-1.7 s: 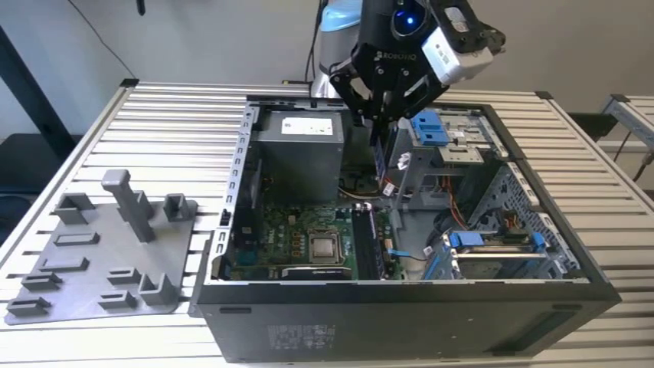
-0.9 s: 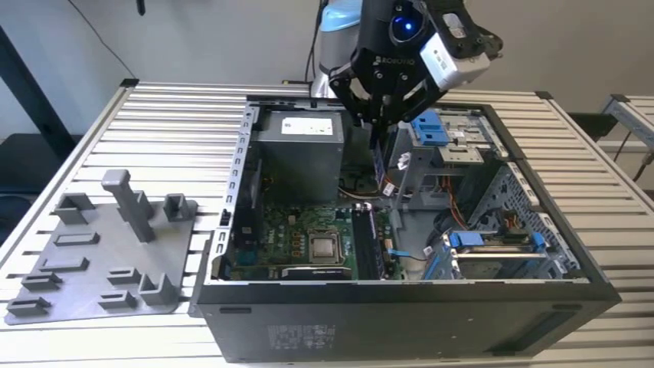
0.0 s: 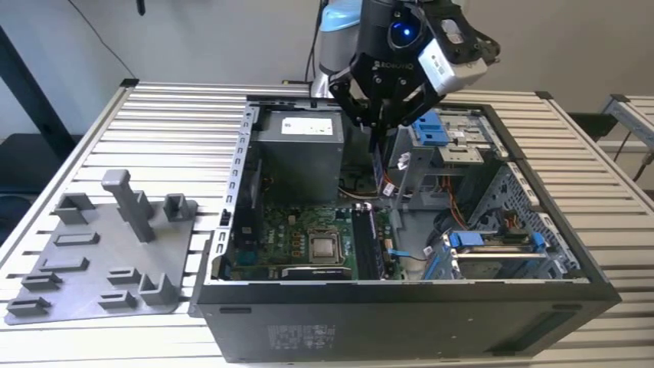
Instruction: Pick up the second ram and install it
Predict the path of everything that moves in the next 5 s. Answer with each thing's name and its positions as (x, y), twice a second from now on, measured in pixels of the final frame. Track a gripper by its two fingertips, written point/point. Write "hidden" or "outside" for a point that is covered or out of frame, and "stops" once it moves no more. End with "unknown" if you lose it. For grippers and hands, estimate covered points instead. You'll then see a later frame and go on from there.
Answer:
RAM stick: (378, 169) (377, 171) (377, 173) (376, 175) (376, 177) (375, 179) (375, 181) (374, 183) stops
gripper: (376, 148)/(373, 147) (376, 150)/(372, 149) (375, 152)/(372, 151) (375, 153)/(372, 153) (374, 155)/(371, 155) (374, 157)/(371, 157) (374, 159)/(371, 159) (373, 161)/(370, 161) (373, 163)/(370, 162) stops

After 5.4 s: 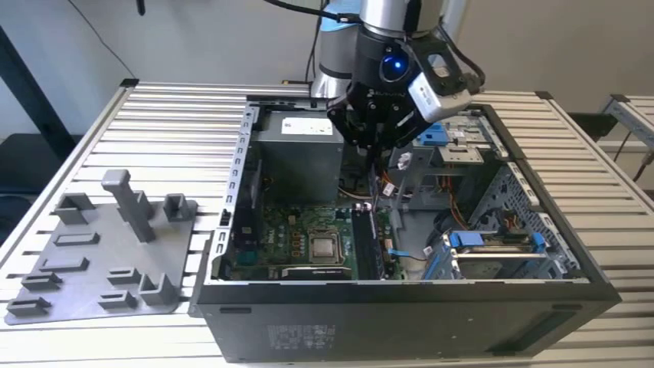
RAM stick: (373, 189) (373, 191) (373, 193) (372, 194) (372, 195) (372, 197) (371, 198) (371, 200) (371, 201) (370, 204) (369, 208)
gripper: (372, 167)/(369, 167) (372, 169)/(369, 169) (372, 171)/(369, 170) (372, 172)/(369, 172) (371, 174)/(368, 174) (371, 175)/(368, 175) (371, 177)/(368, 177) (370, 178)/(368, 178) (370, 179)/(367, 179) (370, 181)/(367, 181) (369, 185)/(366, 184)

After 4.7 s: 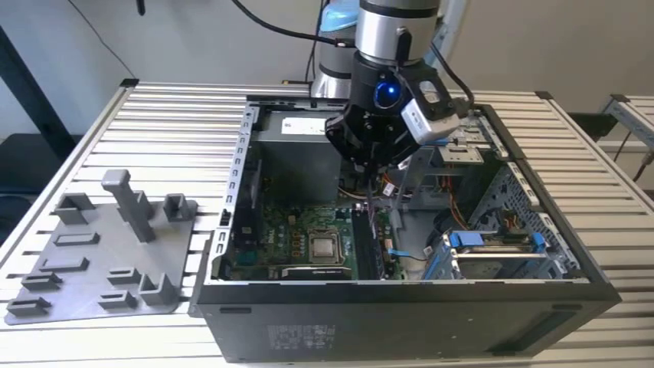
RAM stick: (370, 205) (369, 209) (368, 213) (367, 218) (366, 221) (365, 224) (366, 227) (368, 229) (371, 231) stops
gripper: (370, 182)/(367, 182) (369, 186)/(366, 186) (368, 191)/(365, 191) (367, 195)/(364, 195) (366, 198)/(363, 198) (364, 202)/(361, 201) (363, 205)/(360, 205) (364, 207)/(362, 207) (370, 211)/(367, 211) stops

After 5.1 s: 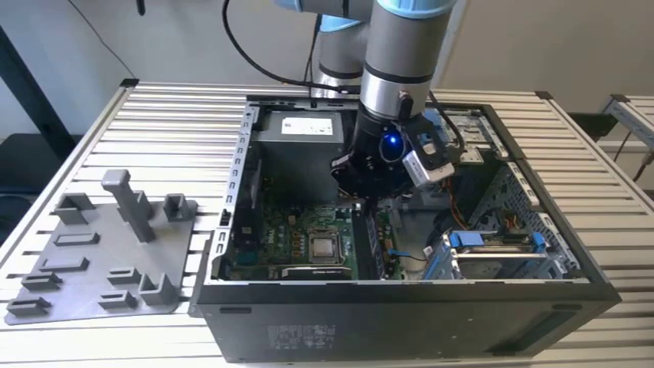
RAM stick: (372, 233) (372, 236) (372, 240) (372, 242) (371, 244) stops
gripper: (370, 212)/(368, 212) (371, 215)/(368, 215) (370, 220)/(368, 220) (370, 224)/(367, 224) (370, 227)/(367, 227) (368, 228)/(366, 228) stops

